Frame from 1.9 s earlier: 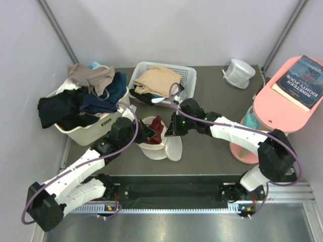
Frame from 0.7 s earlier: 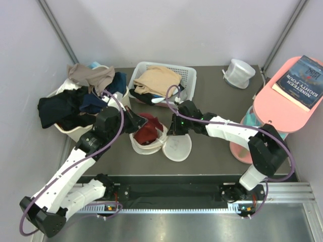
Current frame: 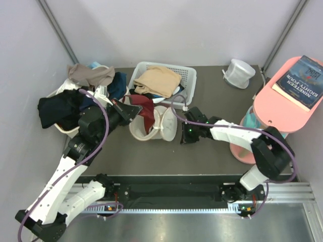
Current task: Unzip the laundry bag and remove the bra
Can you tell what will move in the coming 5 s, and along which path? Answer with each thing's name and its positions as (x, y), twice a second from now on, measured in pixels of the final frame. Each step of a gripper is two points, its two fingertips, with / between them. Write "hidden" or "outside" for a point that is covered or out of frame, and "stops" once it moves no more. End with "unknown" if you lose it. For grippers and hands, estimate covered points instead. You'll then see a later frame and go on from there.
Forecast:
white mesh laundry bag: (152, 124) (157, 133) (159, 137) (159, 135) (159, 136) (163, 137) (164, 138) (165, 138) stops
dark red bra: (145, 110) (149, 119) (150, 126) (151, 130) (154, 129) (150, 134) (150, 137) (151, 141) (151, 139) (152, 140) (155, 142)
robot's left gripper: (141, 107)/(141, 107) (145, 117)/(145, 117) (143, 124)/(143, 124) (137, 133)/(145, 130) (142, 120)/(154, 118) (136, 114)/(149, 112) (146, 124)/(159, 122) (150, 132)/(161, 132) (148, 127)/(162, 129) (151, 129)/(161, 132) (159, 135)/(159, 135)
robot's right gripper: (181, 143)/(181, 143) (164, 129)/(174, 126) (162, 129)/(166, 128) (163, 128)/(164, 128) (163, 131)/(163, 131) (165, 133)/(165, 133) stops

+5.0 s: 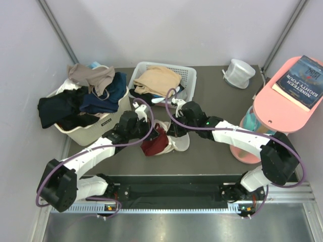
dark red bra: (155, 142) (157, 143) (157, 143) (157, 142) (157, 142) (160, 143) (163, 144) (164, 143) (164, 143) (162, 142) (163, 136)
robot's left gripper: (159, 135)/(159, 135) (156, 135)/(156, 135) (151, 140)/(151, 140) (150, 139)/(150, 139) (153, 128)/(165, 131) (161, 131)/(168, 133) (166, 134)/(166, 134) (163, 133)/(166, 133) (166, 133)/(166, 133) (168, 132)/(168, 132) (163, 126)/(163, 126)
robot's right gripper: (167, 133)/(167, 133) (172, 133)/(172, 133) (171, 133)/(172, 133) (171, 133)/(171, 133) (172, 131)/(172, 131) (172, 131)/(172, 131) (174, 128)/(174, 128) (174, 127)/(174, 127) (173, 128)/(173, 128) (169, 128)/(169, 128) (178, 123)/(178, 123)

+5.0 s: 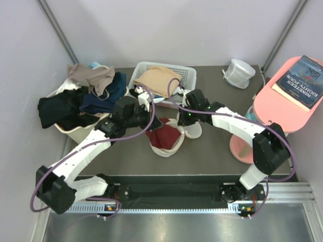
white mesh laundry bag: (173, 136) (175, 136) (176, 136) (176, 136) (177, 137) (179, 141) (180, 142) (180, 142) (180, 142) (183, 140) (192, 139)
dark red bra: (163, 135) (160, 111) (160, 85) (105, 87) (72, 83) (74, 85) (62, 87) (70, 95) (72, 99) stops
robot's left gripper: (163, 124)/(163, 124) (168, 81)/(168, 81) (146, 20)/(146, 20) outside (15, 3)/(15, 3) outside (11, 5)/(11, 5) (18, 21)/(32, 18) (9, 17)/(39, 12) (114, 34)/(139, 37) (159, 116)/(175, 121)
robot's right gripper: (179, 124)/(179, 124) (182, 126)/(182, 126) (183, 127)/(183, 127) (183, 126)/(183, 126) (185, 131)/(185, 131) (186, 136)/(186, 136) (185, 139)/(185, 139) (183, 139)/(183, 139) (183, 139)/(183, 139) (179, 132)/(194, 130) (196, 141)/(213, 142)

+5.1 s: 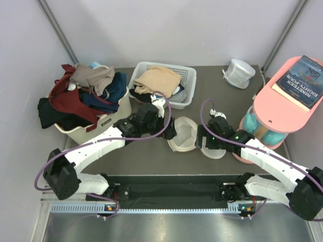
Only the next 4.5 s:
white mesh laundry bag: (194, 139) (195, 140) (186, 140) (174, 139) (176, 139) (178, 132) (174, 133) (171, 135) stops
robot's left gripper: (161, 129)/(176, 133) (169, 132)/(180, 135) (151, 130)/(151, 130) (145, 137)/(145, 137) (146, 138)/(146, 138) (159, 137)/(159, 137) (162, 136)/(162, 136) (150, 138)/(163, 134) (130, 133)/(145, 128) (116, 121)/(133, 115)
robot's right gripper: (196, 144)/(213, 144) (193, 144)/(210, 144) (196, 143)/(212, 144) (199, 145)/(211, 146) (207, 141)/(207, 141) (213, 116)/(213, 116) (176, 125)/(176, 125) (160, 130)/(175, 125) (179, 130)/(196, 126) (191, 123)/(209, 122)

